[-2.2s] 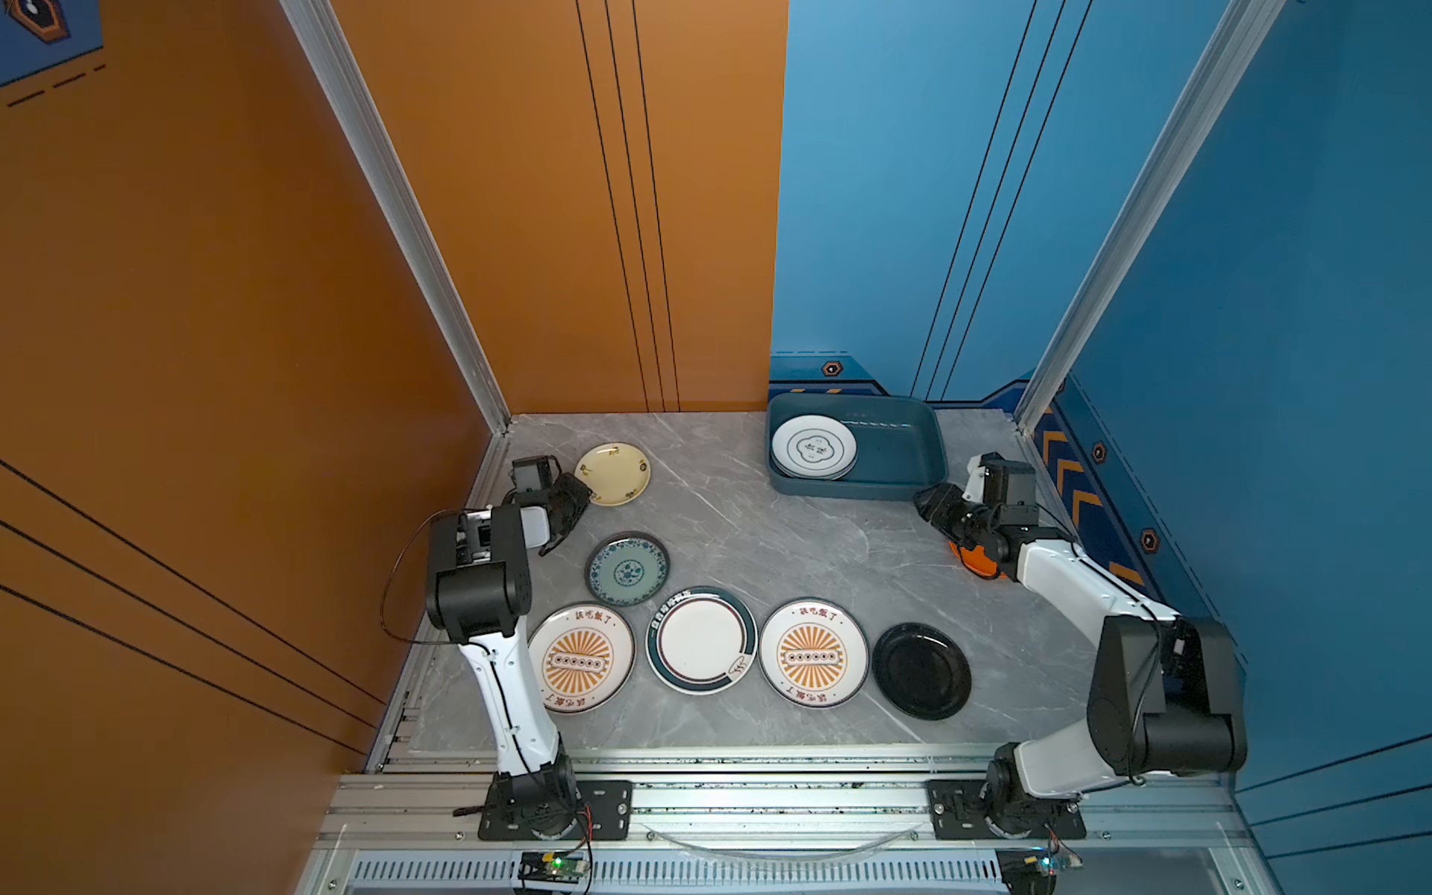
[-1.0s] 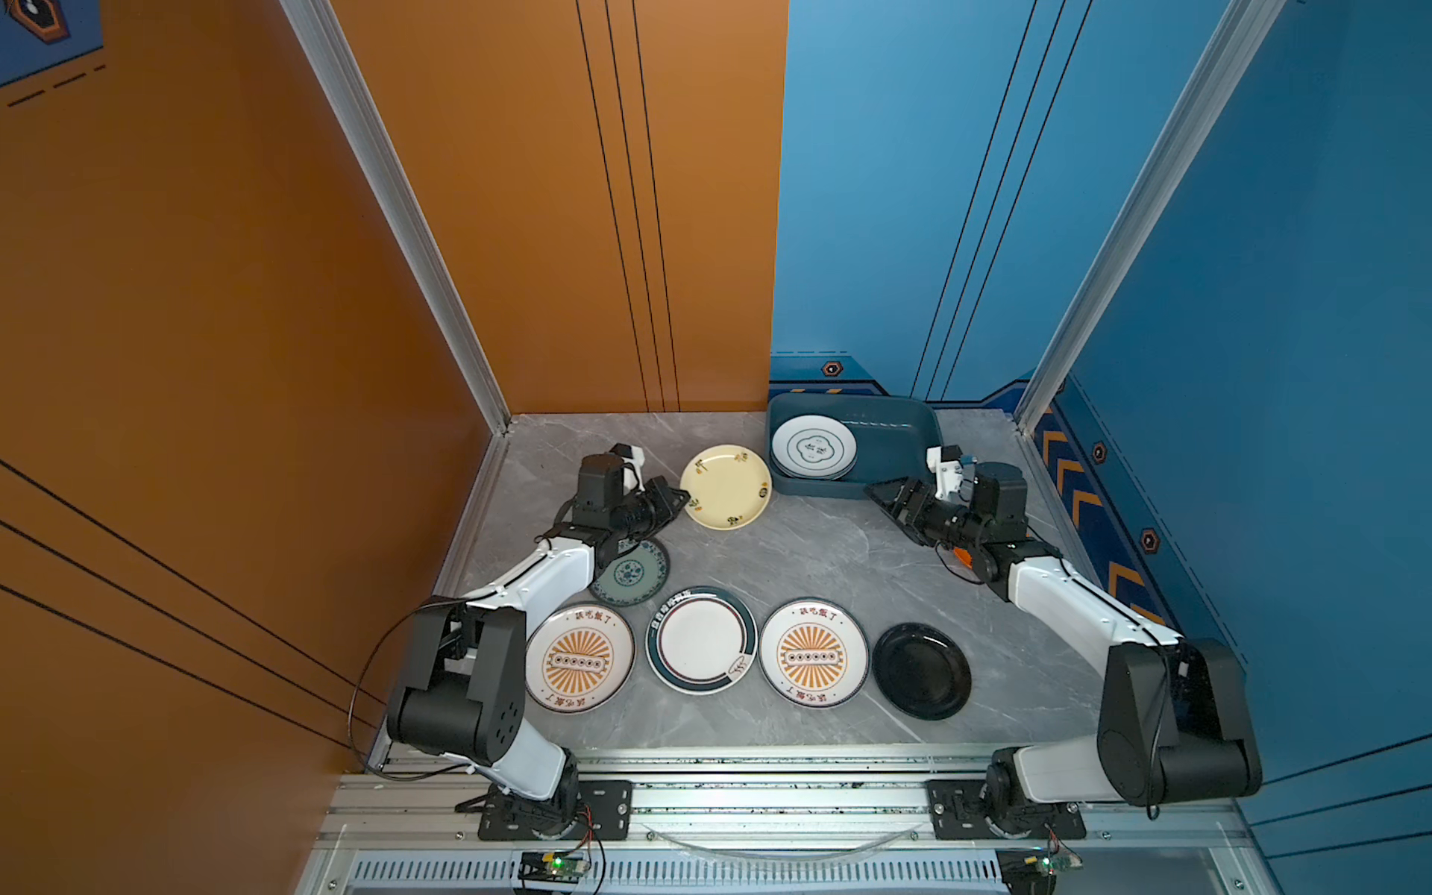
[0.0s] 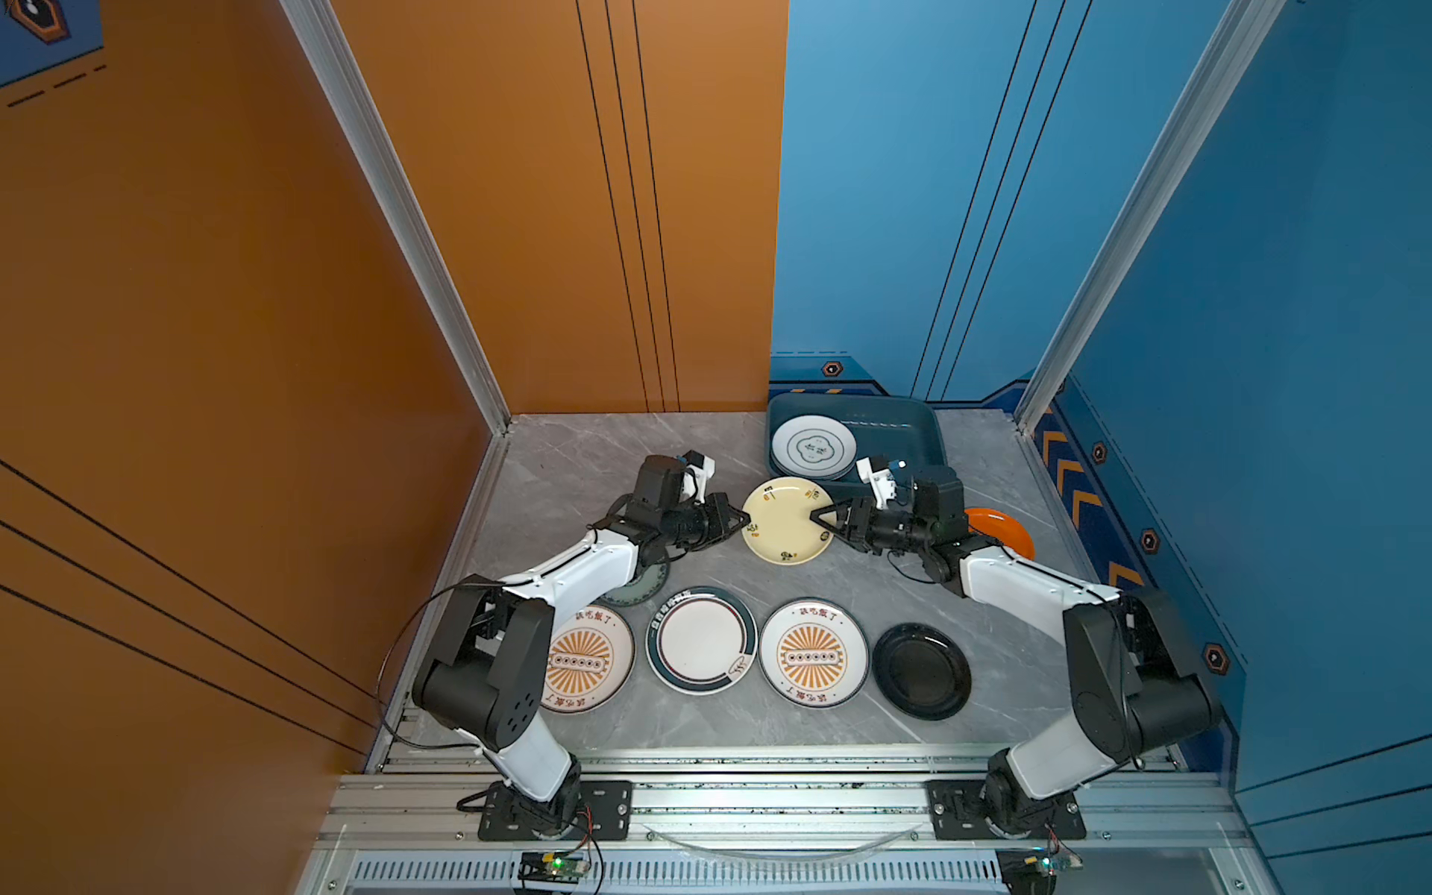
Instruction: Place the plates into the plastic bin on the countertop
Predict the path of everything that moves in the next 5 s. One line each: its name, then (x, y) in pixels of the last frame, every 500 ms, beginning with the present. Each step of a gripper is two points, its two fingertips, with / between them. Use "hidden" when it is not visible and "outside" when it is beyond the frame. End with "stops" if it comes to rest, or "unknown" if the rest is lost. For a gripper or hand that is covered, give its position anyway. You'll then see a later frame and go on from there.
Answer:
cream plate: (788, 519) (798, 504) (846, 472) (898, 451) (896, 459) stops
robot's left gripper: (749, 520)/(750, 519) (750, 518)/(755, 516) (721, 511)/(743, 502) (673, 523)/(696, 510) (625, 529)/(649, 511) (624, 531)/(648, 513) (624, 533)/(648, 515) (624, 533)/(648, 515) (605, 553)/(630, 532) (590, 546)/(614, 524) (582, 556)/(606, 533)
robot's right gripper: (811, 516)/(818, 522) (807, 523)/(809, 525) (871, 468)/(874, 470) (918, 460)/(922, 462) (910, 464)/(913, 466) (908, 466)/(919, 475) (909, 463)/(923, 474) (921, 468)/(937, 479) (916, 458)/(934, 468) (767, 505)/(782, 509) (687, 549)/(702, 553)

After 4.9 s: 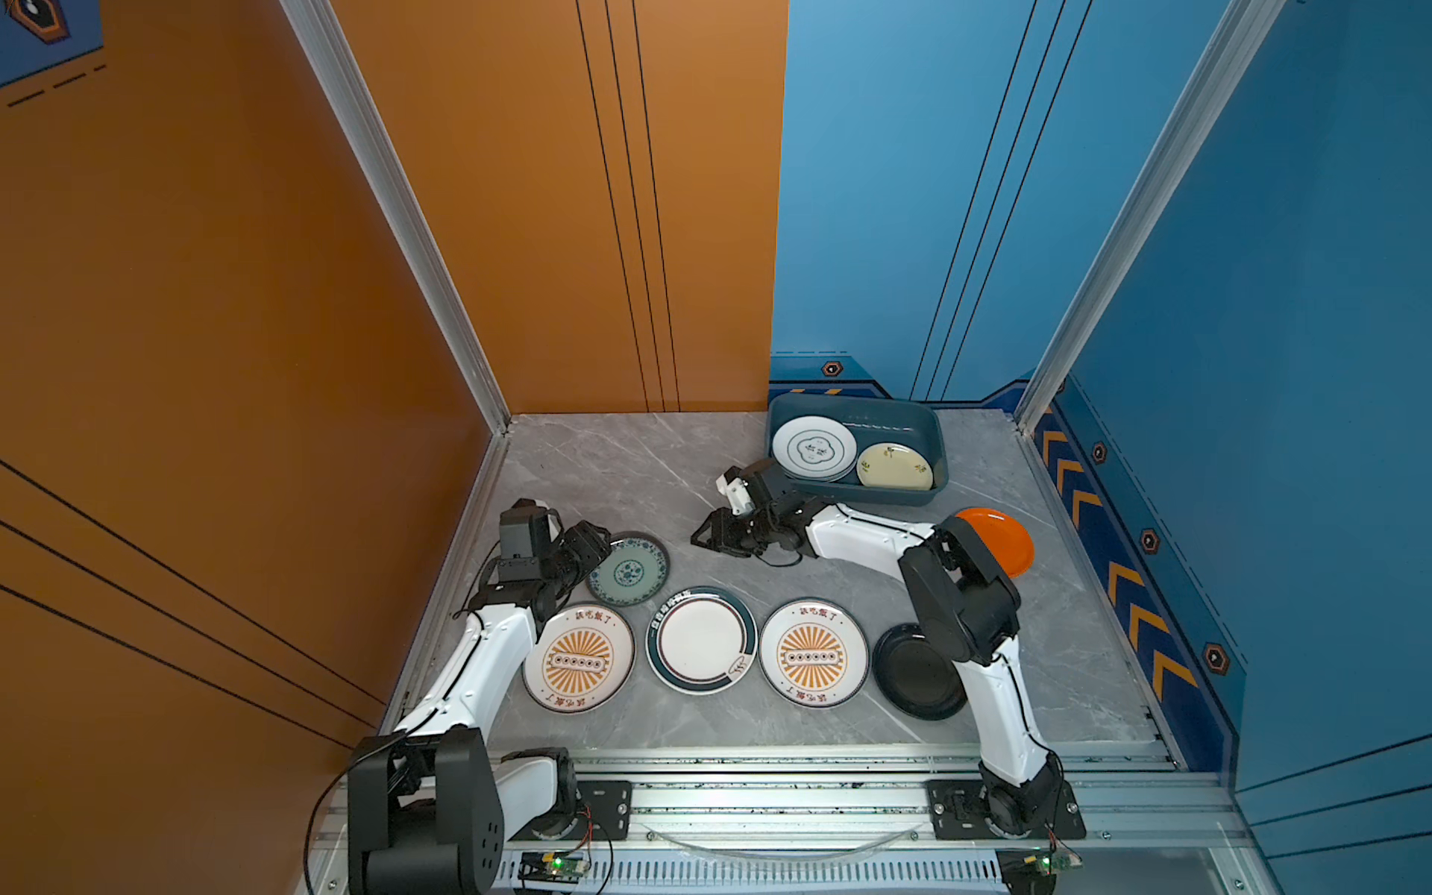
green patterned plate: (629, 568) (629, 568) (629, 568) (642, 563) (665, 552) (690, 538) (715, 525) (737, 518) (745, 521) stops
robot's left gripper: (583, 556)/(607, 533) (581, 560)/(604, 536) (582, 558)/(603, 534) (585, 559)/(606, 535) (601, 561)/(623, 538) (638, 558)/(659, 538) (653, 549)/(675, 530) (672, 546)/(695, 528) (686, 534)/(708, 518) (708, 526)/(715, 521) (721, 519)/(723, 518)
robot's right gripper: (693, 539)/(708, 543) (665, 554)/(680, 558) (655, 558)/(666, 561) (661, 559)/(663, 559) (713, 533)/(714, 533) (726, 520)/(727, 520) (756, 522)/(757, 523) (767, 517)/(768, 517) (784, 519)/(786, 520) (774, 526)/(776, 527) (769, 524)/(775, 529)

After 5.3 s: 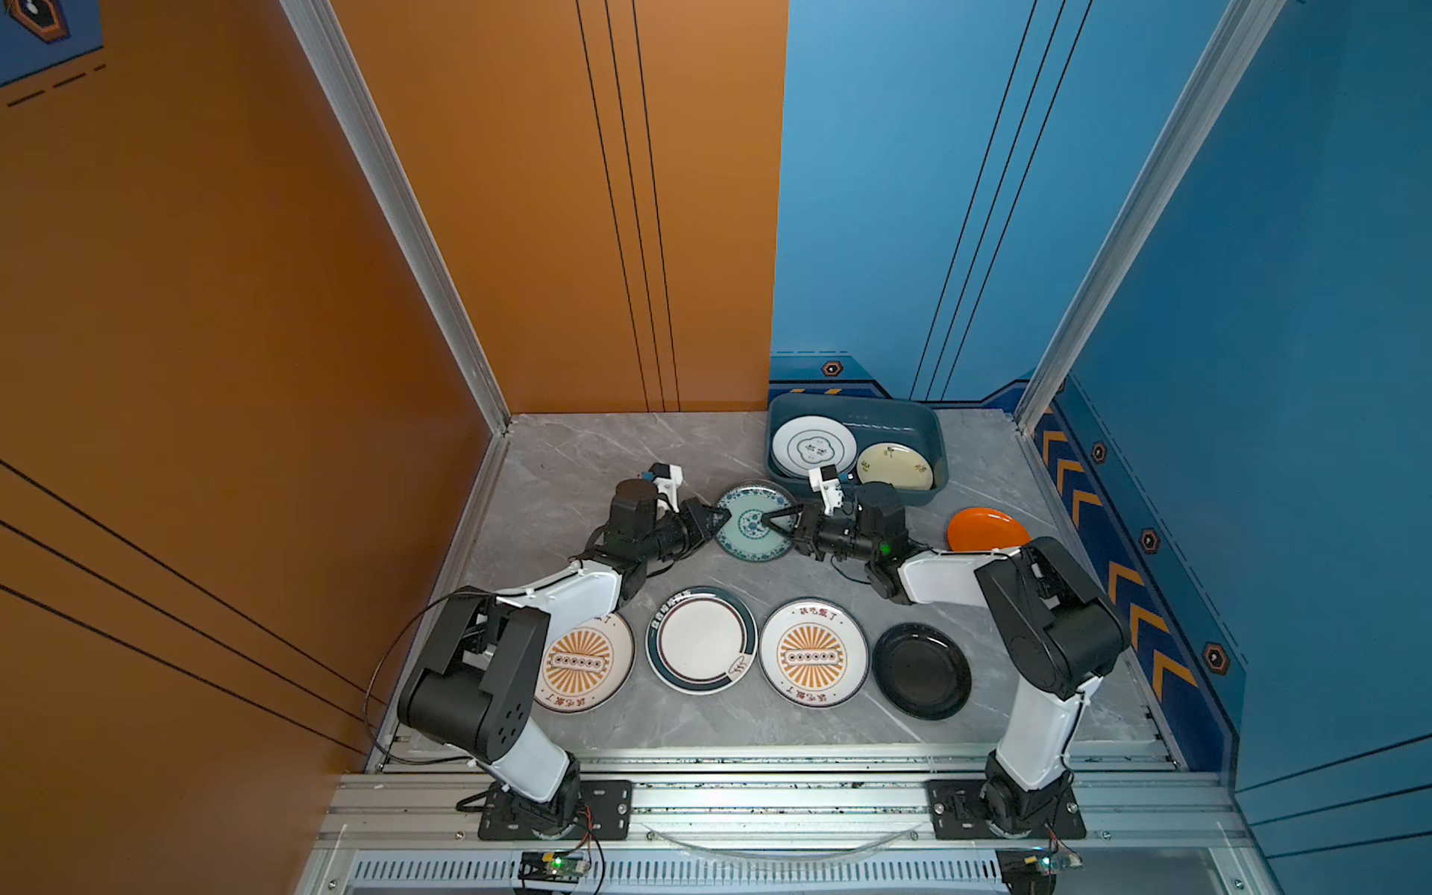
green patterned plate: (754, 524) (761, 521) (827, 481) (888, 470) (910, 467) (906, 470) (903, 473) (900, 476) stops
robot's left gripper: (729, 516)/(731, 515) (729, 516)/(736, 510) (727, 529)/(750, 513) (729, 528)/(767, 525) (720, 537)/(761, 536) (722, 532)/(763, 531) (724, 531)/(764, 530) (724, 531)/(764, 530) (724, 530)/(765, 530) (749, 550)/(790, 561) (766, 592)/(804, 605)
robot's right gripper: (762, 519)/(765, 524) (771, 516)/(773, 518) (874, 466)/(878, 468) (925, 472)/(929, 475) (922, 460)/(925, 463) (918, 460)/(921, 463) (910, 471)/(920, 478) (914, 473)/(928, 483) (928, 473)/(944, 482) (941, 478)/(960, 488) (939, 524)/(959, 534)

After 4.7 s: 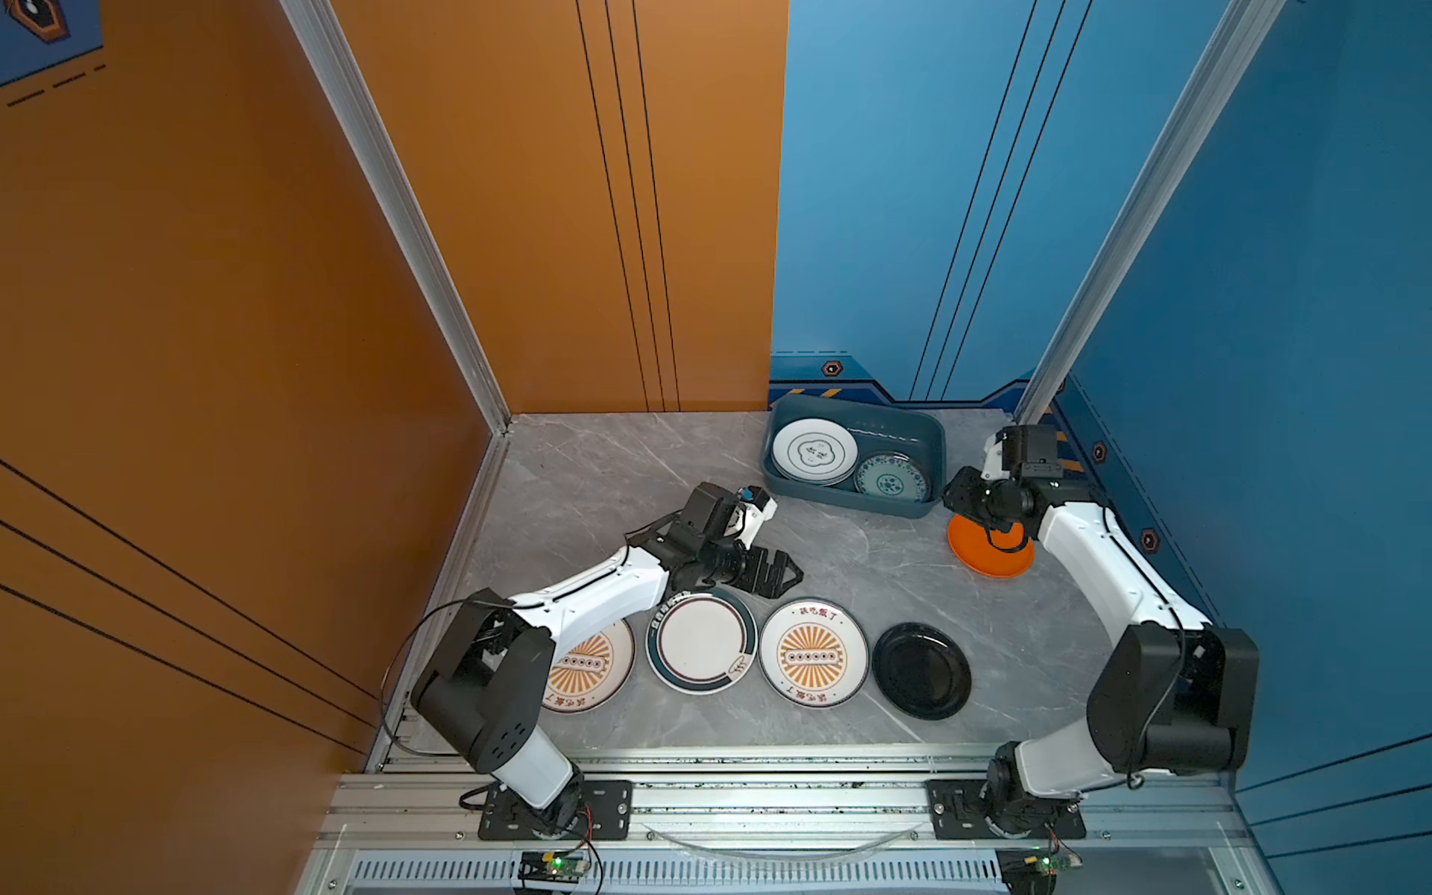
white plate with orange sunburst: (814, 651) (814, 651) (815, 651) (820, 650) (821, 645) (812, 624) (800, 597) (797, 571) (801, 550) (803, 544) (801, 537)
robot's left gripper: (760, 565)/(801, 578) (767, 602)/(802, 614) (773, 613)/(797, 623) (778, 617)/(787, 621) (787, 611)/(789, 612) (778, 597)/(779, 597) (755, 560)/(757, 560) (753, 542)/(755, 542) (756, 526)/(757, 526) stops
robot's right gripper: (943, 493)/(962, 503) (935, 532)/(955, 542) (931, 533)/(950, 543) (929, 538)/(948, 548) (928, 543)/(947, 553) (926, 545)/(945, 555) (898, 547)/(917, 561) (865, 545)/(880, 556) (846, 553)/(860, 563) (828, 552)/(832, 557) (825, 544)/(827, 545)

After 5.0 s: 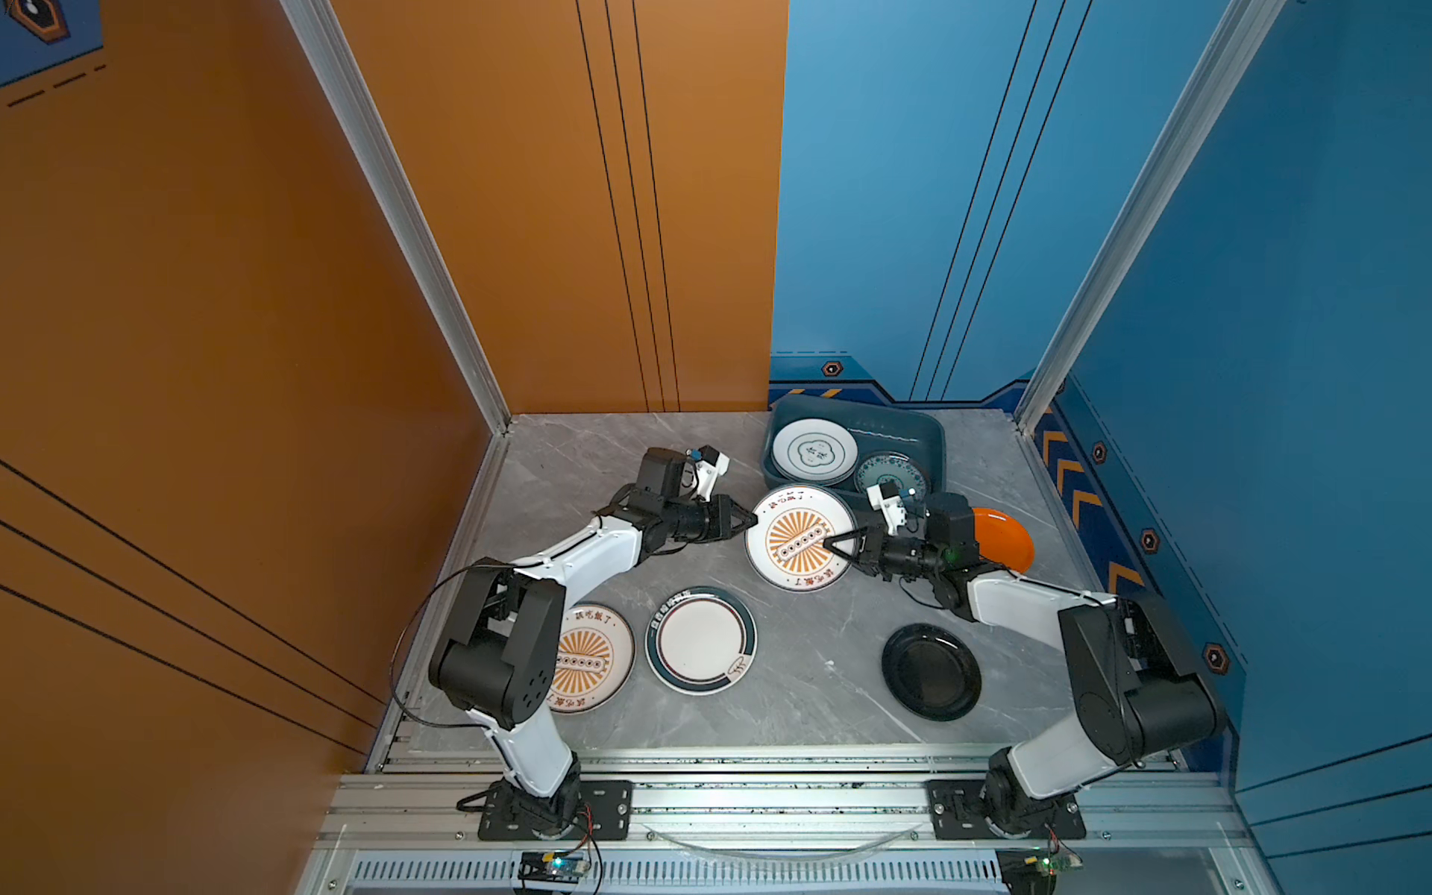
white plate with orange sunburst: (801, 537) (850, 472) (857, 441) (843, 447) (835, 449) (829, 450) (828, 454) (817, 451) stops
robot's left gripper: (752, 522)/(758, 521) (738, 526)/(773, 524) (727, 540)/(764, 541) (725, 540)/(762, 540) (723, 539)/(759, 537) (724, 539)/(759, 536) (724, 540)/(759, 536) (724, 540)/(759, 537) (735, 546)/(771, 545) (808, 578)/(844, 588) (852, 616)/(888, 628)
robot's right gripper: (825, 544)/(827, 545) (872, 481)/(874, 483) (879, 448)/(881, 450) (860, 457)/(862, 459) (851, 451)/(853, 453) (848, 452)/(851, 456) (848, 455)/(858, 467) (855, 466)/(867, 477) (848, 458)/(860, 470) (903, 424)/(919, 436) (932, 510)/(948, 525)

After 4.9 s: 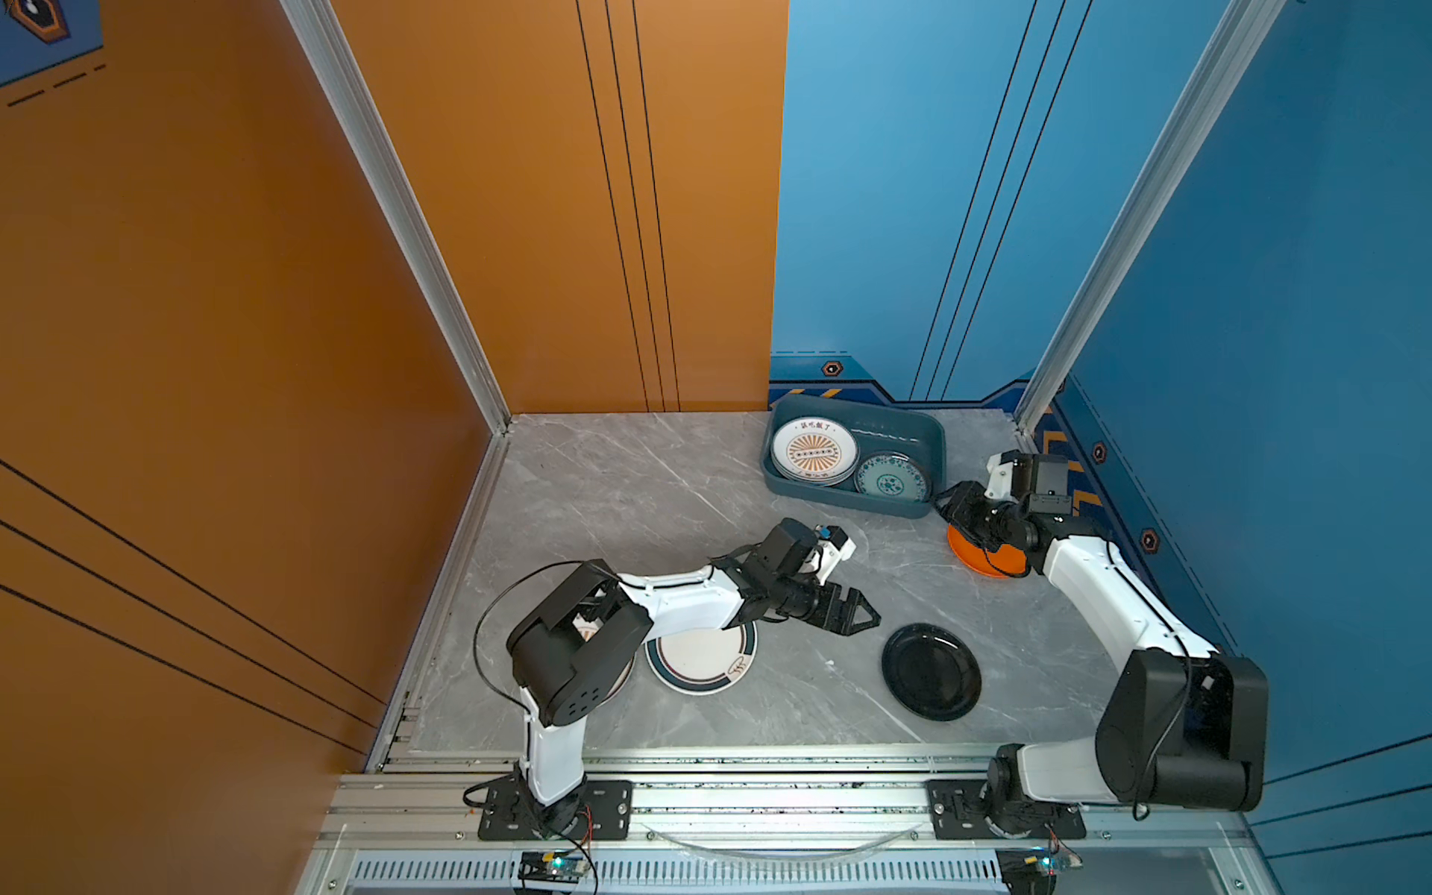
black plate: (931, 671) (931, 671) (931, 671) (925, 665) (897, 637) (869, 608) (840, 579) (819, 557) (812, 549) (801, 545) (838, 490)
robot's left gripper: (843, 611)/(879, 622) (866, 631)/(898, 637) (885, 644)/(904, 648) (888, 649)/(896, 651) (892, 649)/(894, 649) (861, 623)/(863, 623) (797, 558)/(798, 557) (782, 551)/(783, 551) (774, 540)/(776, 540) (760, 542)/(764, 541) (740, 541)/(777, 534)
robot's right gripper: (932, 500)/(948, 515) (948, 528)/(963, 544) (956, 532)/(971, 548) (953, 538)/(967, 554) (951, 544)/(966, 561) (951, 547)/(966, 563) (916, 544)/(932, 563) (860, 545)/(875, 556) (830, 548)/(838, 554) (817, 545)/(819, 546) (850, 492)/(852, 493)

